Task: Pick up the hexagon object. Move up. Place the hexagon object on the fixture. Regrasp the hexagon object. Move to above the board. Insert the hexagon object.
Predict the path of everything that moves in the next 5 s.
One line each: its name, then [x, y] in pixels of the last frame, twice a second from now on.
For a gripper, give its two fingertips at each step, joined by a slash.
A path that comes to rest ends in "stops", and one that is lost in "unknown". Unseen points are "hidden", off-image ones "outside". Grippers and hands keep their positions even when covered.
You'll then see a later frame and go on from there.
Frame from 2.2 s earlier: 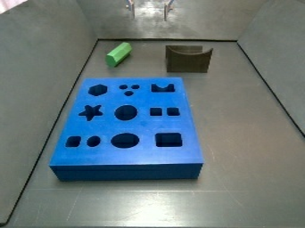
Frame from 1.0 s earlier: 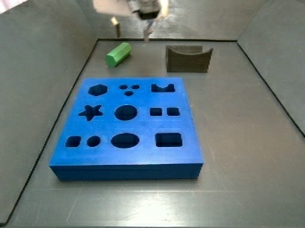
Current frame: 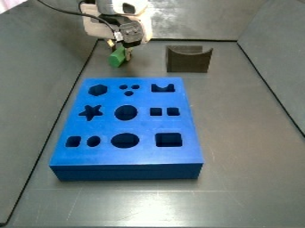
green hexagonal peg: [121, 54] [120, 54] [120, 54] [119, 51] [118, 39] [117, 26] [114, 11] [111, 1] hidden hidden hidden
gripper: [127, 60]/[117, 58] [127, 60]/[117, 58] [127, 60]/[116, 58] [127, 57]/[116, 55] [126, 44]/[115, 43] [125, 31]/[114, 30] [124, 15]/[112, 14] outside outside outside outside

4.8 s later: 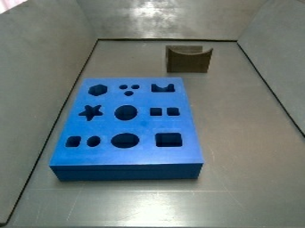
green hexagonal peg: hidden hidden [167, 0] [174, 1] [183, 1] [187, 5] [187, 23] [188, 40] [187, 49] stops
gripper: outside outside outside/[162, 0] [184, 2]/[170, 2] [192, 2]/[178, 2] [196, 7]/[182, 6] [194, 31]/[181, 31] [194, 49]/[182, 48] [202, 50]/[175, 49] [207, 32]/[178, 30] [210, 14]/[179, 12]

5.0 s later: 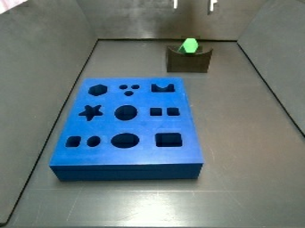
gripper: [210, 14]/[179, 12] [216, 1]/outside [218, 3]/outside [216, 2]/outside outside outside outside [205, 18]/[174, 17] [202, 37]/[173, 37] [201, 51]/[174, 51] [195, 51]/[179, 51]

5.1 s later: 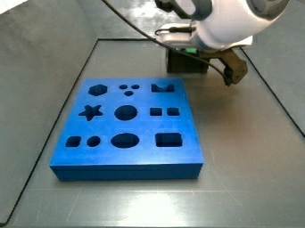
green hexagonal peg: [188, 50] [186, 30] [182, 4] hidden hidden hidden hidden hidden hidden [141, 1] [128, 14]
gripper: [194, 51]/[181, 51] [191, 32]/[178, 32] [190, 5]/[176, 5] outside outside outside outside outside outside outside [143, 4]/outside

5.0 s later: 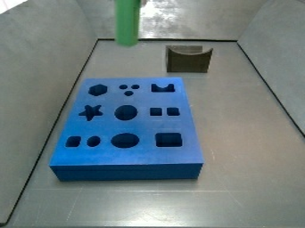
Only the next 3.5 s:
green hexagonal peg: [128, 14] [107, 34] [99, 52] [93, 65] [93, 71] [99, 79] [106, 85] [109, 86]
blue board with shaped holes: [127, 125] [127, 125] [127, 125] [127, 126] [125, 125] [130, 125] [137, 127] [139, 127]
gripper: [143, 4]/outside [118, 35]/[99, 30] [102, 59]/[87, 52] [104, 68]/[90, 61] [103, 71]/[88, 65] [109, 82]/[94, 77] [118, 88]/[103, 83] [120, 88]/[106, 83]

